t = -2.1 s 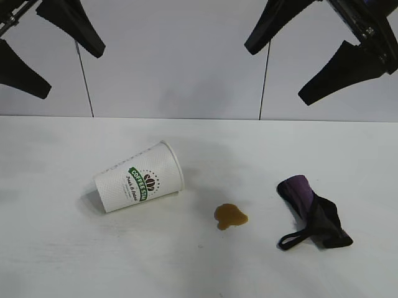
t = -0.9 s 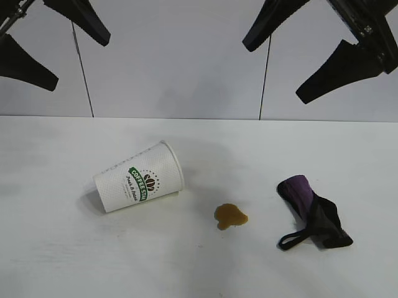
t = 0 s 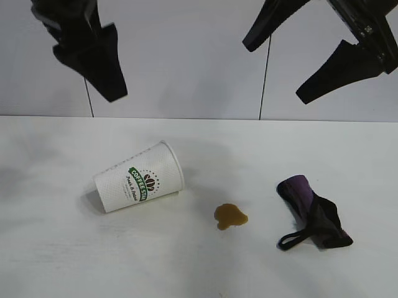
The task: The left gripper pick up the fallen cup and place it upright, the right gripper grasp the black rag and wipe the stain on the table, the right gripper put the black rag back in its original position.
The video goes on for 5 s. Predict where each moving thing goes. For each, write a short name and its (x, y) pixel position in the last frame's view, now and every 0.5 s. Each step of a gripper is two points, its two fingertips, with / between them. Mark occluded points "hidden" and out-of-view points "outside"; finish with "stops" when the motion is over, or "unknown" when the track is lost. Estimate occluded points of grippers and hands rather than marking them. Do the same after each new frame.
white paper coffee cup: (141, 178) (141, 178) (141, 178) (141, 178) (139, 180) (138, 178) (130, 162) (137, 55) (133, 17) (136, 58) (136, 85)
robot's left gripper: (108, 74)/(114, 99) (128, 124)/(137, 148) (145, 138)/(153, 162) (153, 151)/(163, 174) (156, 170)/(167, 194) (159, 169)/(166, 191) (152, 158)/(159, 177) (149, 24)/(164, 31) outside (147, 41)/(151, 41) (144, 59)/(149, 63)

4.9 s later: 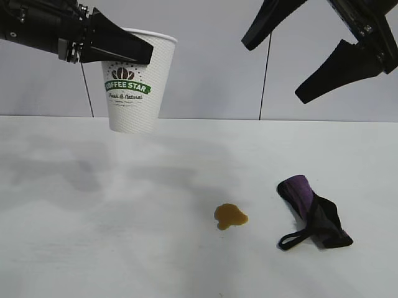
white paper coffee cup: (137, 79) (129, 111) (116, 134) (115, 157) (116, 167) (110, 171) (105, 171) stops
robot's left gripper: (144, 58)/(150, 61) (140, 78)/(146, 92) (125, 111)/(129, 131) (125, 138)/(126, 160) (127, 145)/(128, 167) (124, 148)/(126, 173) (116, 160)/(121, 182) (114, 174)/(116, 197) (71, 194)/(73, 213) (29, 133)/(49, 131) outside
robot's right gripper: (259, 60)/(292, 92) (259, 60)/(292, 92) (259, 61)/(292, 92) (259, 61)/(292, 92) (259, 61)/(292, 92) (259, 60)/(291, 92) (259, 60)/(291, 92) (259, 60)/(291, 91) (254, 54)/(286, 88) stops

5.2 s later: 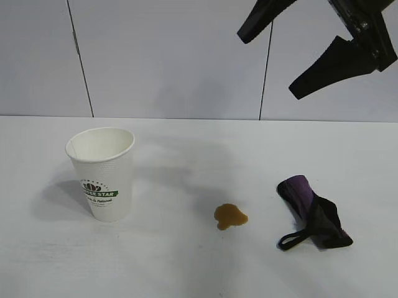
black and purple rag: (314, 213) (314, 213) (314, 213) (314, 213) (314, 213) (314, 213) (314, 213) (314, 213) (315, 213) (316, 209) (275, 193)
robot's right gripper: (254, 54)/(286, 87) (254, 54)/(286, 87) (255, 55)/(286, 87) (276, 79)/(308, 103) (319, 121)/(356, 132) (313, 170)/(349, 177) (311, 177)/(346, 182) (307, 202)/(339, 205) (307, 209)/(338, 211) (320, 211)/(324, 212) (271, 187)/(276, 188)

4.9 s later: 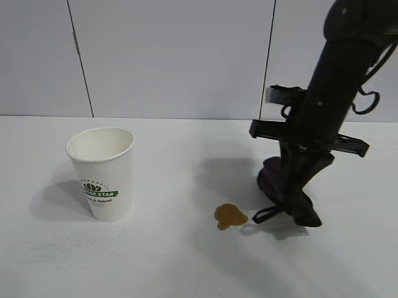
black and purple rag: (287, 193) (210, 196) (202, 212) (215, 217) (269, 207) (268, 207) (245, 213) (263, 214) stops
robot's right gripper: (288, 191)/(292, 192) (209, 191)/(214, 191) (201, 207)/(205, 208) (217, 215)/(222, 215) (269, 205)/(274, 205) (266, 205)/(271, 204) (210, 207)/(214, 207) (264, 211)/(268, 211) (246, 213)/(282, 208) (237, 109)/(278, 111) outside

